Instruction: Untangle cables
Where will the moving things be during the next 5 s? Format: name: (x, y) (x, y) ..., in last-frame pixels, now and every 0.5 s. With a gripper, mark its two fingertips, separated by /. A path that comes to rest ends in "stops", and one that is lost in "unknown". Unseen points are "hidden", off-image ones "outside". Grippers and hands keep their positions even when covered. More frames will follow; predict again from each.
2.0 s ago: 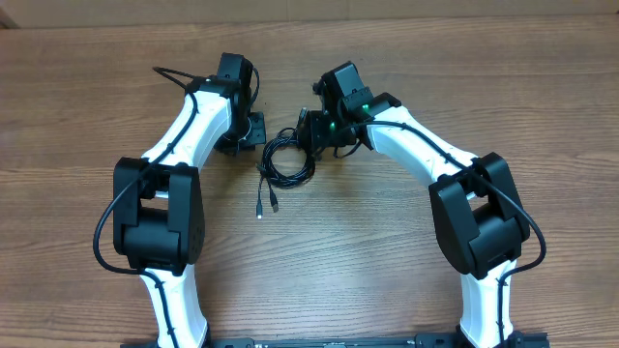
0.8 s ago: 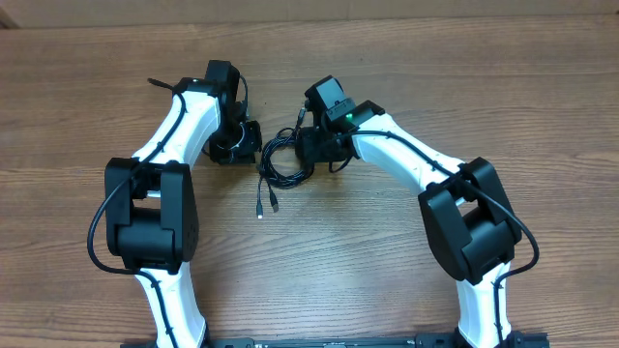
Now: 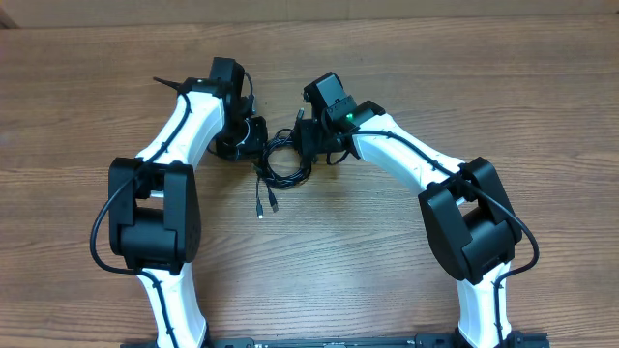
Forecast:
black cable bundle: (284, 165) (284, 165) (282, 164) (283, 168) (284, 173) (284, 173) (284, 173) (284, 173) (284, 173) (284, 182) (285, 182)
robot's left gripper: (258, 154)/(261, 153) (261, 159)/(262, 159) (262, 161)/(263, 161) (263, 161)/(264, 161) (260, 142)/(264, 141) (283, 141)/(290, 143) (280, 145)/(287, 148) (286, 148)/(292, 151) (290, 147)/(295, 149) (288, 157)/(288, 157) (272, 153)/(272, 153)
robot's right gripper: (297, 142)/(315, 140) (294, 133)/(309, 131) (293, 129)/(307, 130) (311, 158)/(326, 160) (314, 166)/(330, 168) (315, 165)/(329, 168) (307, 167)/(320, 170) (304, 176)/(311, 177) stops

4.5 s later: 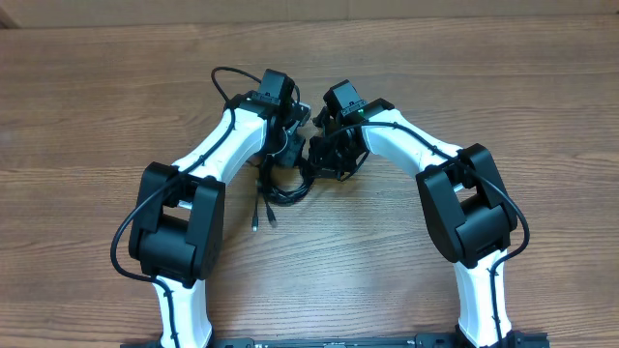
robot's left gripper: (288, 157)/(288, 157) (272, 153)/(272, 153) (268, 152)/(286, 159) (278, 149)/(290, 154) (282, 153)/(287, 155) (277, 150)/(284, 152) (268, 148)/(274, 149) (269, 148)/(275, 149) (271, 148)/(276, 149) (277, 150)/(277, 151) (283, 164)/(283, 164)

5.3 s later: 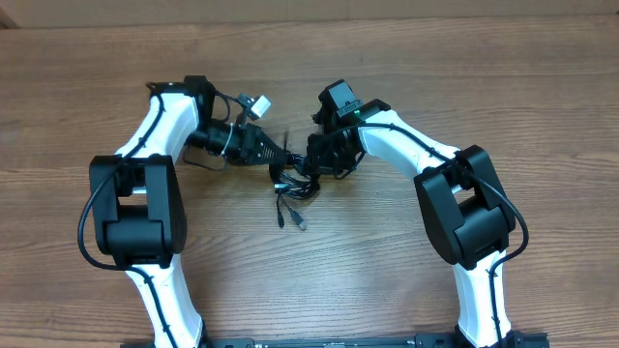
black cable bundle: (294, 181) (293, 175) (289, 173) (291, 167) (290, 168) (287, 171) stops
robot's left gripper: (286, 157)/(286, 157) (283, 145)/(284, 145) (250, 160)/(279, 154) (254, 171)/(290, 169) (255, 164)/(278, 163) (265, 165)/(266, 165) (265, 165)/(267, 165) (265, 165)/(268, 166) (266, 165)/(269, 166) (261, 165)/(287, 168) (255, 174)/(280, 176)
robot's right gripper: (308, 170)/(313, 171) (308, 170)/(313, 170) (309, 165)/(313, 166) (312, 158)/(320, 159) (307, 137)/(321, 136) (295, 133)/(307, 131) (291, 146)/(299, 145) (297, 149)/(297, 149) (302, 145)/(302, 145) (323, 121)/(323, 121) (306, 134)/(316, 132)

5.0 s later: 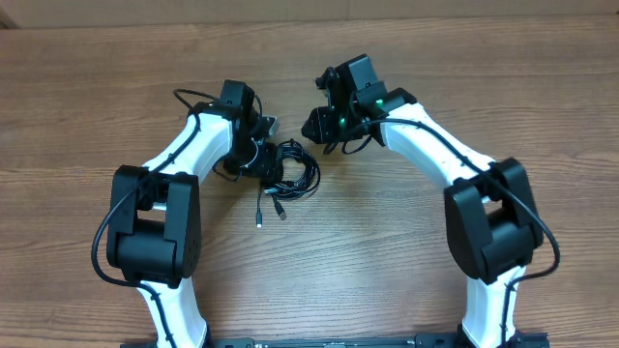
black cable bundle: (289, 174) (287, 179) (285, 184) (281, 188) (280, 188) (278, 189) (278, 189) (277, 191) (277, 196) (277, 199) (278, 201)
robot's left gripper: (255, 174)/(280, 176) (241, 190)/(270, 187) (240, 195)/(267, 190) (250, 197)/(262, 195) (250, 196)/(264, 194) (242, 181)/(261, 178) (245, 160)/(262, 157) (261, 152)/(278, 147) (274, 160)/(274, 160) (278, 156)/(279, 156) (272, 157)/(285, 152)
robot's right gripper: (306, 134)/(316, 132) (307, 143)/(317, 142) (297, 156)/(307, 154) (297, 157)/(307, 155) (292, 161)/(302, 159) (293, 163)/(301, 161) (285, 161)/(291, 159) (292, 161)/(298, 159) (293, 163)/(299, 161) (299, 157)/(305, 159) (295, 166)/(303, 168)

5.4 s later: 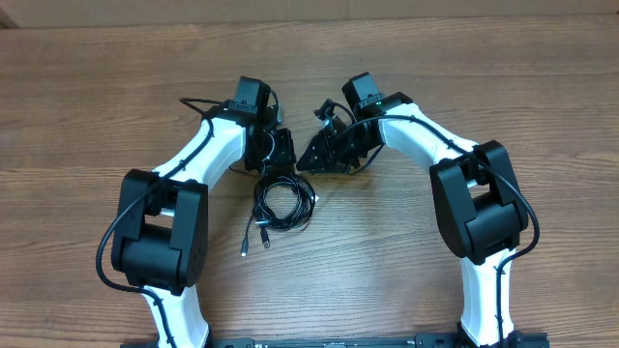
black cable bundle: (281, 204) (283, 207) (283, 207) (283, 206) (281, 206) (280, 207) (281, 206) (288, 199) (289, 196) (289, 193) (299, 188)
robot's left gripper: (283, 161)/(293, 159) (281, 165)/(290, 163) (275, 177)/(275, 177) (280, 200)/(280, 200) (278, 195)/(278, 195) (277, 195)/(277, 195) (277, 194)/(277, 194) (277, 193)/(277, 193) (276, 192)/(276, 192) (275, 190)/(275, 190) (282, 187)/(283, 187)
robot's right gripper: (301, 169)/(310, 170) (303, 178)/(311, 181) (301, 174)/(309, 176) (296, 175)/(304, 178) (298, 180)/(306, 182) (300, 184)/(306, 185) (309, 187)/(316, 188) (321, 183)/(329, 182) (324, 179)/(332, 178) (325, 169)/(333, 167) (350, 162)/(358, 160)

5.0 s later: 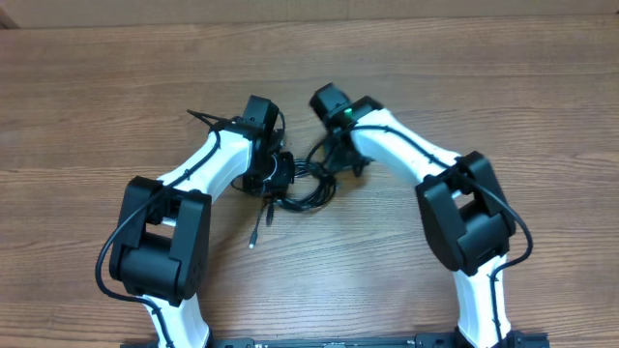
black cable bundle: (299, 188) (385, 150) (355, 152) (330, 156) (327, 159) (320, 163) (318, 163) (310, 162) (291, 160) (276, 162) (275, 164)
robot's left gripper: (282, 187)/(283, 187) (256, 191)/(256, 191) (285, 154)/(305, 150) (294, 151)/(318, 148) (295, 159)/(312, 157) (280, 169)/(295, 167) (270, 173)/(288, 171) (268, 172)/(286, 169) (231, 172)/(251, 168) (224, 173)/(248, 168) (212, 153)/(238, 149)
robot's right gripper: (350, 162)/(358, 160) (446, 143)/(455, 145) (374, 153)/(382, 153) (367, 156)/(375, 155) (367, 156)/(376, 155) (370, 154)/(378, 153) (381, 151)/(389, 150) (398, 147)/(409, 147) (472, 142)/(483, 145) (434, 143)/(446, 146) (406, 140)/(422, 147)

